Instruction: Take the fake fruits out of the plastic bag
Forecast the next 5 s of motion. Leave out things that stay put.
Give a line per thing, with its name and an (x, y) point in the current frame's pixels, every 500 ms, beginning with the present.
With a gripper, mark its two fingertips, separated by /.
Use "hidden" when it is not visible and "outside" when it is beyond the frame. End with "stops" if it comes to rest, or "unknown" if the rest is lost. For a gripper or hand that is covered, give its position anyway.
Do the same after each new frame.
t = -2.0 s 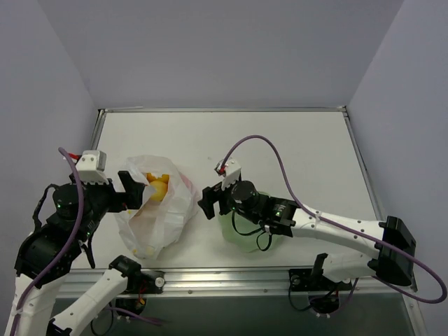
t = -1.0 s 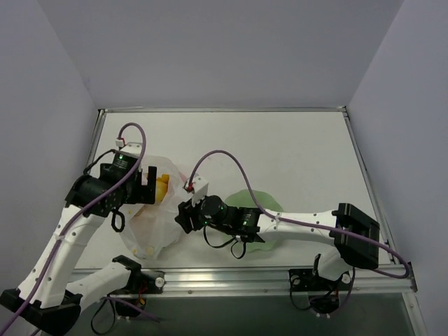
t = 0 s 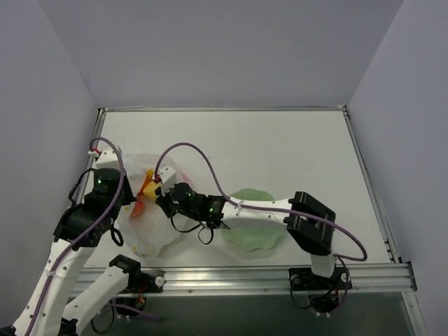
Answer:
white plastic bag: (154, 204) (155, 204) (153, 202) (156, 204) (158, 203) (163, 202) (163, 203) (163, 203) (163, 203) (164, 201) (168, 199)
yellow pear: (153, 190) (149, 191) (147, 192) (151, 185) (169, 192) (240, 196) (251, 213) (242, 218) hidden (242, 224) (242, 224)
peach: (137, 207) (137, 208) (139, 209) (139, 209) (139, 209) (141, 213) (144, 219) (144, 219) (145, 220) (148, 218) (152, 216)
yellow mango: (159, 177) hidden (162, 175) (161, 175) (161, 175) (162, 174) (162, 174) (162, 174) (163, 174) (165, 174) (167, 172)
robot's left gripper: (131, 186)/(131, 186) (130, 185)/(130, 185) (132, 184)/(132, 184) (132, 186)/(132, 186) (135, 182)/(135, 182) (143, 185)/(143, 185) (143, 188)/(143, 188) (142, 189)/(142, 189) (139, 191)/(139, 191) stops
robot's right gripper: (155, 203)/(155, 203) (149, 202)/(162, 187) (146, 199)/(158, 185) (145, 194)/(158, 182) (161, 202)/(172, 188) (236, 202)/(252, 198) (244, 214)/(261, 211) (238, 194)/(246, 192) (171, 199)/(171, 199) (170, 185)/(175, 182) (173, 186)/(189, 176)

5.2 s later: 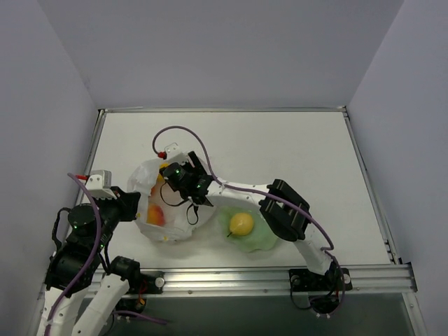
red apple: hidden hidden hidden (180, 178) hidden (188, 181) (189, 182) (184, 179) (169, 173) (171, 186) (172, 202)
robot's right gripper: (177, 176)/(193, 167) (180, 172)/(196, 163) (168, 175)/(175, 169) (167, 177)/(179, 163) (178, 180)/(184, 172) (184, 186)/(198, 169) (189, 190)/(202, 176) (177, 183)/(191, 172) (160, 179)/(171, 174) (162, 176)/(179, 172) (165, 181)/(187, 166)

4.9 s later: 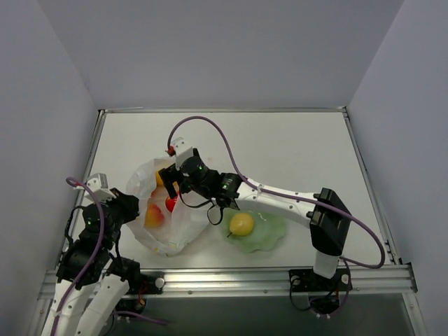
red apple: (174, 202) (169, 203) (168, 206) (165, 205) (168, 194) (204, 188) (260, 200) (262, 217) stops
robot's right gripper: (164, 183)/(183, 170) (167, 188)/(168, 187) (161, 208)/(176, 193) (160, 210)/(170, 199) (155, 193)/(168, 181) (209, 192)/(224, 185) (254, 205)/(270, 205) (247, 202)/(268, 200) (171, 202)/(175, 198) (165, 188)/(173, 177) (158, 186)/(168, 172)

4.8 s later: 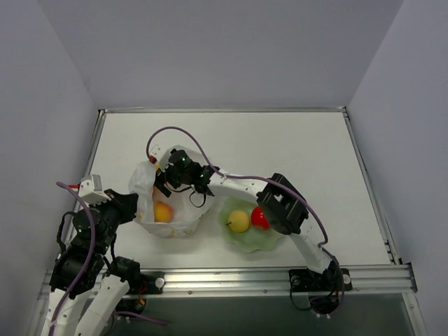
white plastic bag: (172, 194) (171, 201) (171, 209) (166, 212) (166, 213) (165, 213) (166, 213) (169, 212) stops
peach: (162, 212) (158, 212) (154, 211) (148, 221) (148, 220) (148, 213) (168, 204) (224, 195) (246, 194) (248, 195) (248, 197)
yellow mango: (167, 170) (173, 179) (180, 189) (181, 186) stops
orange: (153, 188) (158, 191) (162, 194) hidden (166, 190) (163, 190) stops
robot's left gripper: (137, 193)/(137, 193) (139, 196)/(139, 196) (143, 174)/(143, 174) (135, 190)/(135, 190) (132, 200)/(132, 200) (132, 199)/(132, 199) (132, 192)/(132, 192) (138, 188)/(138, 188) (139, 188)/(139, 188) stops
robot's right gripper: (158, 186)/(170, 168) (177, 197)/(180, 194) (158, 204)/(170, 196) (144, 219)/(157, 207) (141, 225)/(158, 210) (146, 225)/(159, 212) (151, 219)/(165, 204) (228, 200)/(246, 195) (238, 200)/(256, 197) (238, 201)/(259, 198) (236, 196)/(243, 194)

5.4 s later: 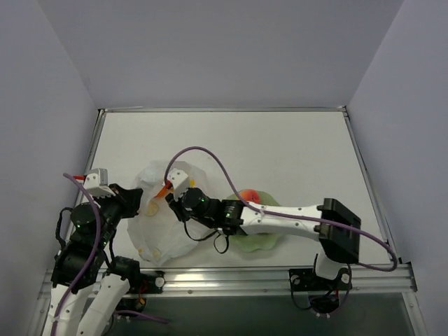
white plastic bag: (171, 211) (173, 211) (180, 206) (181, 208) (179, 203) (170, 201) (162, 204) stops
yellow mango: (181, 185) hidden (179, 179) (180, 184) (174, 184) (167, 190) (174, 195) (227, 209) (246, 221) (251, 230) (253, 233)
orange: (160, 189) (160, 193) (163, 194) (165, 194) (164, 193) (159, 202) (159, 214) stops
robot's left gripper: (142, 189)/(142, 189) (140, 184)/(140, 184) (147, 189)/(147, 189) (145, 191)/(145, 191) (143, 194)/(143, 194) (127, 169)/(127, 169) (127, 166)/(127, 166) (135, 179)/(135, 179) (139, 185)/(139, 185) (140, 185)/(140, 185) (139, 188)/(139, 188)
robot's right gripper: (170, 205)/(172, 203) (175, 190)/(183, 181) (174, 189)/(186, 173) (179, 189)/(184, 182) (174, 185)/(181, 176) (165, 211)/(173, 202) (174, 206)/(182, 196) (233, 217)/(244, 212) (244, 241)/(256, 237) (244, 239)/(266, 235) (230, 221)/(236, 219)

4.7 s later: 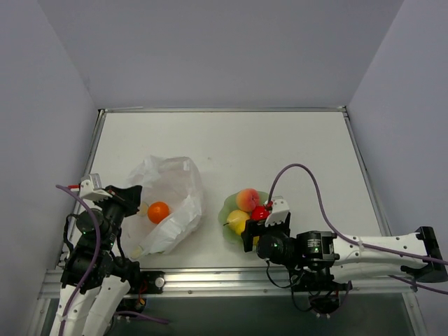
white plastic bag: (163, 207) (162, 207) (160, 208) (158, 209) (158, 211) (160, 210) (165, 197) (172, 174) (170, 172) (168, 177) (168, 177)
orange: (158, 212) (158, 212) (158, 213) (158, 215) (155, 203) (180, 196) (250, 204) (263, 213) (260, 213) (256, 212) (257, 217)
robot's left gripper: (140, 185)/(140, 185) (139, 190)/(139, 190) (133, 195)/(133, 195) (131, 196)/(131, 196) (131, 199)/(131, 199) (134, 190)/(134, 190) (140, 170)/(140, 170) (131, 132)/(131, 132) (130, 166)/(130, 166) (127, 183)/(128, 182) (127, 188)/(130, 186)
robot's right gripper: (242, 235)/(264, 230) (207, 219)/(207, 219) (162, 212)/(165, 210) (145, 218)/(164, 202) (150, 216)/(164, 205) (166, 205)/(181, 193) (248, 209)/(266, 208) (255, 220)/(273, 220) (247, 220)/(265, 219) (241, 222)/(265, 219) (238, 210)/(264, 207)

